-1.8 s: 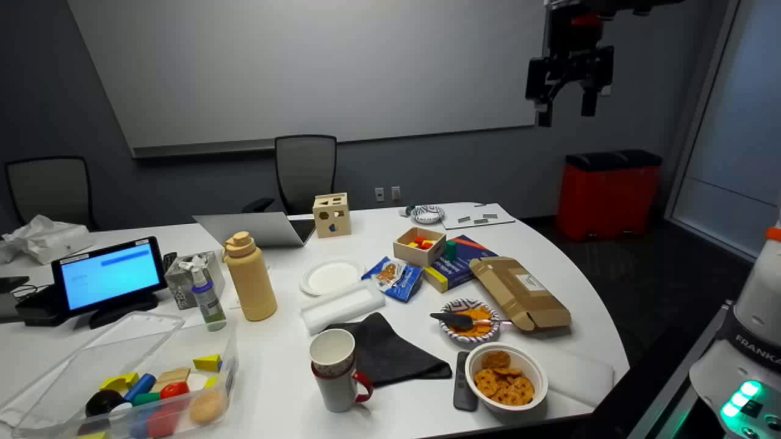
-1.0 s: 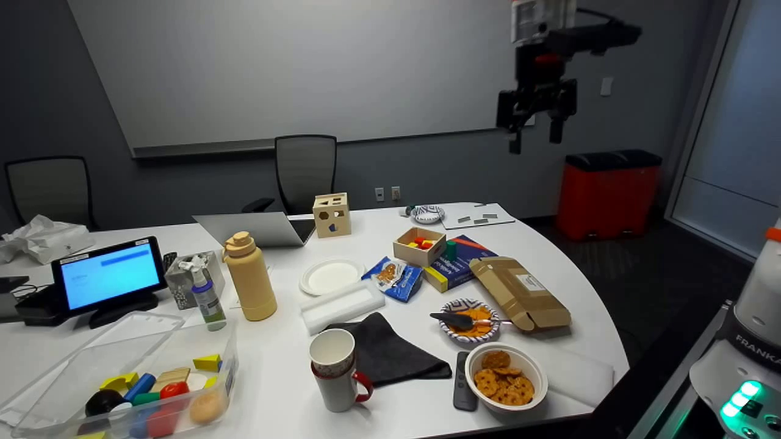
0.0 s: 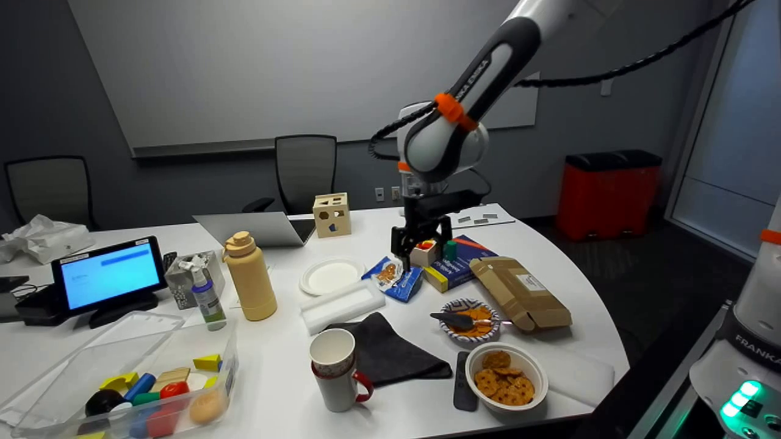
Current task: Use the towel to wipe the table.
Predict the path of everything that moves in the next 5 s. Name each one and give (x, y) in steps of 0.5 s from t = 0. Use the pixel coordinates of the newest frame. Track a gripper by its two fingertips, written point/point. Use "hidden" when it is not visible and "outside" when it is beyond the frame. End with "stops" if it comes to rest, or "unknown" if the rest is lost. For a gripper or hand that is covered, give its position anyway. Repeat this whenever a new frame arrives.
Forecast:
black towel: (383, 351) (383, 351) (383, 351) (383, 351) (383, 351) (382, 350) (380, 348) (388, 340) (405, 330) (411, 349) (417, 367)
gripper: (439, 258)/(409, 269) (406, 277)/(377, 288) (400, 301)/(371, 314) (399, 322)/(370, 336) (391, 331)/(363, 346) (384, 335)/(363, 346) (374, 339)/(369, 341) (379, 333)/(377, 334) (405, 319)/(402, 320) (422, 337)/(420, 339) (426, 363)/(423, 364)

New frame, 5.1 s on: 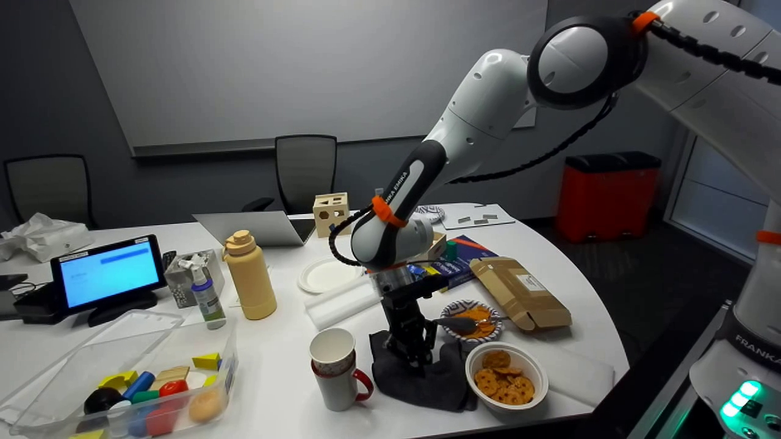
black towel: (419, 372) (408, 377) (397, 366) (389, 353) (397, 336) (413, 322) (426, 317) (418, 325) (412, 344) (413, 365) (403, 363)
gripper: (428, 372)/(425, 373) (414, 381)/(411, 383) (392, 360)/(389, 361) (379, 339)/(376, 340) (392, 324)/(389, 325) (412, 308)/(409, 309) (437, 309)/(434, 310) (425, 320)/(422, 321) (414, 337)/(411, 338) (423, 359)/(420, 360) (404, 357)/(401, 359)

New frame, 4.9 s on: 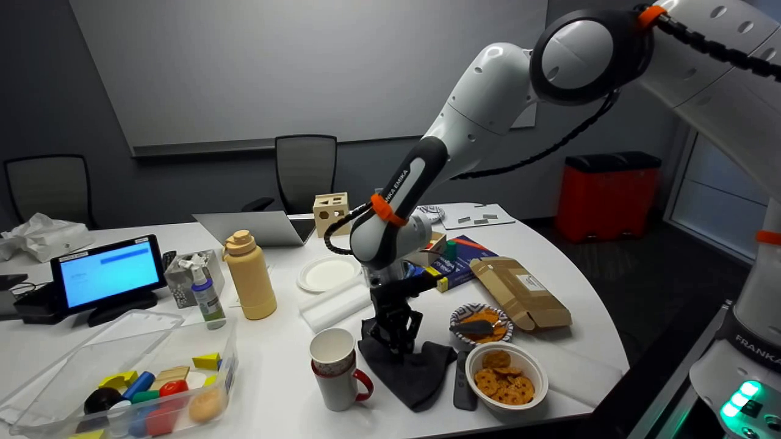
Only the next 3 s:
black towel: (405, 365) (387, 353) (395, 337) (411, 326) (413, 331) (398, 341) (373, 337)
gripper: (408, 360)/(405, 361) (380, 340)/(377, 340) (391, 323)/(388, 324) (411, 311)/(408, 311) (419, 319)/(416, 320) (393, 329)/(390, 330) (362, 322)/(359, 323)

